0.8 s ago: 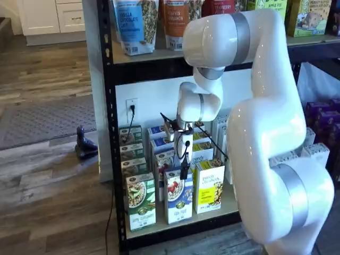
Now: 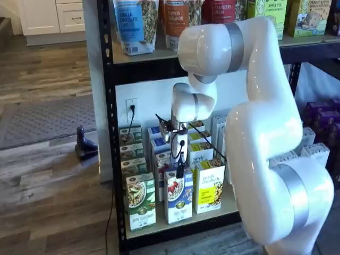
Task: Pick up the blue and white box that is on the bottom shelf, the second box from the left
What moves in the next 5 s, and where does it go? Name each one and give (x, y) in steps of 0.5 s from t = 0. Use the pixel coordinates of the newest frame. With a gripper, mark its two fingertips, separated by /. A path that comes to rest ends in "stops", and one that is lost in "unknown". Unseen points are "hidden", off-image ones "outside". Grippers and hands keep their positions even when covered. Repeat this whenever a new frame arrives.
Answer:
blue and white cereal box: (178, 196) (178, 196) (178, 196) (178, 196) (178, 196) (179, 196) (179, 196) (180, 196) (182, 197) (185, 199) (185, 199)
gripper: (180, 178)/(175, 165) (178, 180)/(174, 167) (180, 183)/(174, 170) (180, 187)/(175, 175) (180, 191)/(175, 180) (180, 192)/(176, 183) (180, 192)/(177, 185) (180, 191)/(178, 186) (182, 192)/(180, 186) (185, 193)/(182, 187) (185, 192)/(183, 187)

